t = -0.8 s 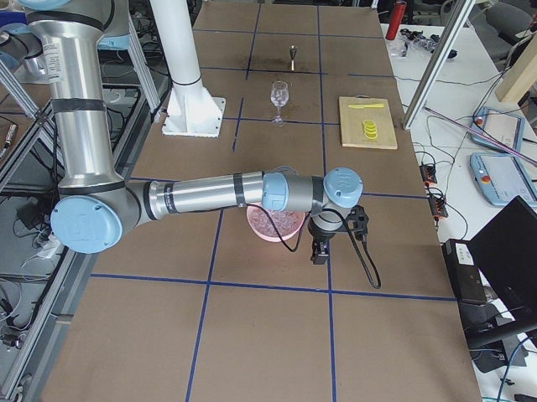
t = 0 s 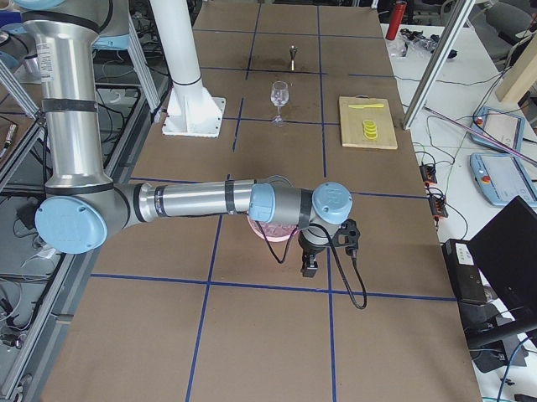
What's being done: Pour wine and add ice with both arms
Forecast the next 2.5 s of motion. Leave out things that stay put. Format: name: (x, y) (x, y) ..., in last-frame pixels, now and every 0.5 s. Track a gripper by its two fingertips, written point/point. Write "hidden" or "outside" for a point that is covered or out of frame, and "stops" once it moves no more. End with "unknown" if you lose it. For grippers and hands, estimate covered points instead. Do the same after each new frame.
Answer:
robot's right gripper: (303, 241)/(304, 271) (300, 261)/(303, 291) (303, 262)/(306, 292) (307, 258)/(308, 288) stops

